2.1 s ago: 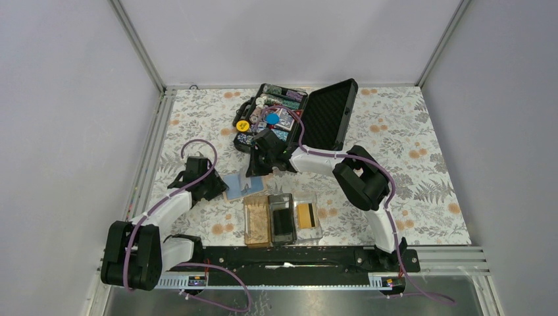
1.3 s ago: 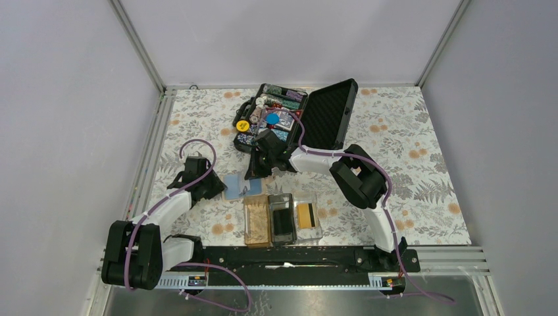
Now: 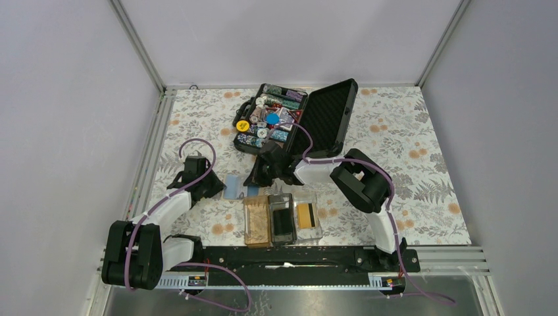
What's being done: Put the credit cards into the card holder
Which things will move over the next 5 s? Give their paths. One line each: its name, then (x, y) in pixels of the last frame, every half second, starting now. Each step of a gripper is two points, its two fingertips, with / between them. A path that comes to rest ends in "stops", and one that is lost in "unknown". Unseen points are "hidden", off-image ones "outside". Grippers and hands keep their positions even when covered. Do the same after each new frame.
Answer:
robot's left gripper: (222, 188)/(225, 186) (223, 189)/(227, 186) (225, 190)/(229, 187) (224, 191)/(231, 186) (227, 190)/(232, 186) (228, 189)/(232, 186) (218, 191)/(234, 180) (208, 175)/(229, 164) (205, 181)/(228, 173) stops
robot's right gripper: (245, 184)/(245, 184) (245, 184)/(245, 184) (240, 183)/(242, 183) (240, 181)/(249, 181) (239, 182)/(245, 182) (237, 182)/(242, 181) (240, 177)/(256, 174) (249, 200)/(266, 197) (242, 225)/(259, 222) (234, 222)/(249, 220) (235, 222)/(247, 220)

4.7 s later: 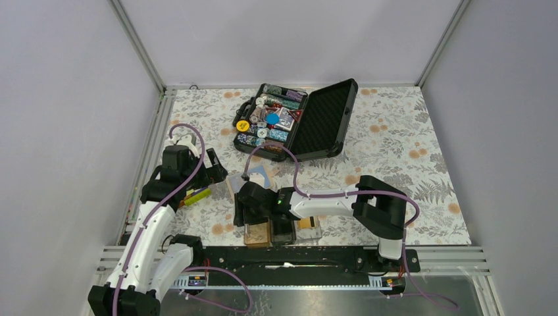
robot's right gripper: (235, 222)/(248, 220) (235, 221)/(245, 219) (240, 220)/(243, 220) (242, 219)/(245, 219) (247, 218)/(248, 218) (249, 213)/(251, 213) (238, 223)/(247, 221) (236, 223)/(244, 221) (235, 220)/(240, 219) (238, 220)/(238, 220) (248, 218)/(248, 218)

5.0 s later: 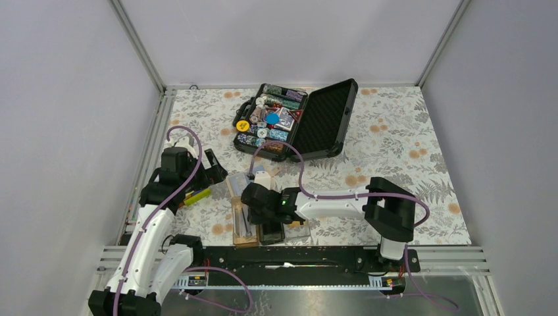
silver credit card with black stripe: (246, 221) (247, 188) (253, 166) (244, 166) (238, 167) (238, 172) (240, 175) stops
robot's left gripper: (203, 181)/(226, 172) (210, 170)/(231, 166) (237, 169)/(248, 173) (246, 167)/(246, 167) (240, 167)/(240, 167) (240, 174)/(241, 174) (242, 176)/(242, 176) stops
robot's right gripper: (249, 218)/(249, 218) (258, 182)/(258, 182) (255, 163)/(255, 163) (253, 167)/(253, 166) (268, 158)/(282, 157) (271, 171)/(282, 169) (269, 178)/(278, 177) (267, 180)/(275, 179) stops

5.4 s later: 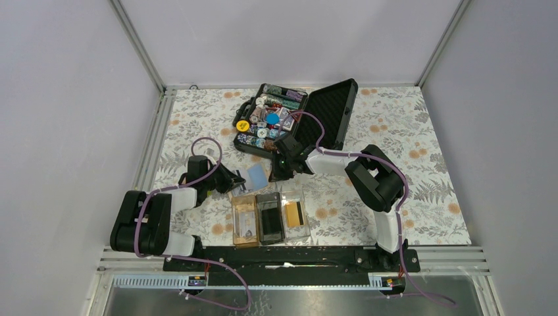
silver credit card with black stripe: (243, 179) (244, 179) (245, 179) (244, 181) (245, 181) (248, 181) (250, 181) (251, 182) (252, 182) (254, 182) (257, 180)
robot's left gripper: (244, 180)/(244, 180) (246, 180)/(246, 179) (247, 180)/(247, 179) (239, 179)/(245, 174) (242, 179)/(249, 174) (243, 180)/(254, 173) (242, 181)/(256, 174) (247, 180)/(263, 172) (245, 182)/(264, 173) (249, 182)/(268, 171) (236, 173)/(255, 163)

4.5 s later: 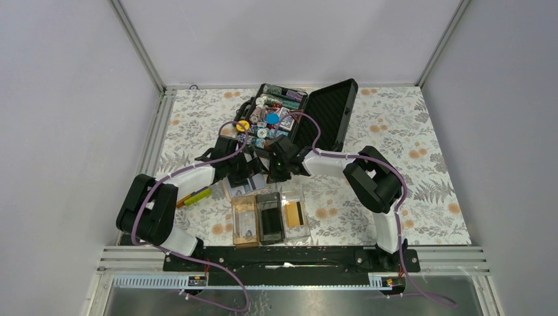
robot's left gripper: (249, 182)/(268, 171) (235, 172)/(254, 162) (227, 184)/(242, 175) (227, 188)/(240, 180) (229, 187)/(238, 182) (229, 187)/(237, 182) (230, 186)/(239, 181) (216, 182)/(233, 171) (216, 182)/(236, 171) (201, 178)/(223, 167) (195, 177)/(218, 167)
robot's right gripper: (268, 181)/(268, 181) (268, 176)/(277, 176) (264, 177)/(268, 176) (264, 180)/(268, 179) (261, 181)/(263, 181) (253, 179)/(255, 179) (242, 176)/(245, 175) (247, 179)/(254, 176) (249, 183)/(263, 179) (229, 219)/(242, 215) (226, 221)/(239, 218)

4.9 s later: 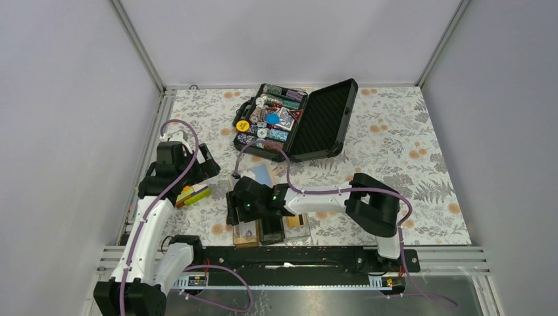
three-compartment plastic card tray: (271, 218) (270, 218) (267, 218) (265, 218) (265, 217) (262, 217) (260, 217) stops
silver credit card: (246, 224) (246, 224) (242, 224) (241, 224) (241, 224) (236, 224) (234, 215) (231, 205) (242, 180) (258, 160) (257, 173)
robot's left gripper: (195, 177)/(218, 167) (194, 177)/(218, 167) (194, 177)/(218, 167) (194, 177)/(217, 167) (194, 177)/(217, 167) (194, 177)/(217, 167) (193, 177)/(217, 167) (194, 177)/(217, 167) (203, 180)/(223, 167) (214, 177)/(230, 165) (220, 181)/(234, 170)
robot's right gripper: (227, 222)/(241, 218) (224, 220)/(234, 217) (225, 220)/(230, 219) (229, 221)/(230, 220) (232, 220)/(232, 220) (232, 221)/(232, 221) (228, 220)/(228, 220) (229, 210)/(229, 210) (250, 170)/(250, 170) (260, 155)/(260, 155) (256, 163)/(256, 163)

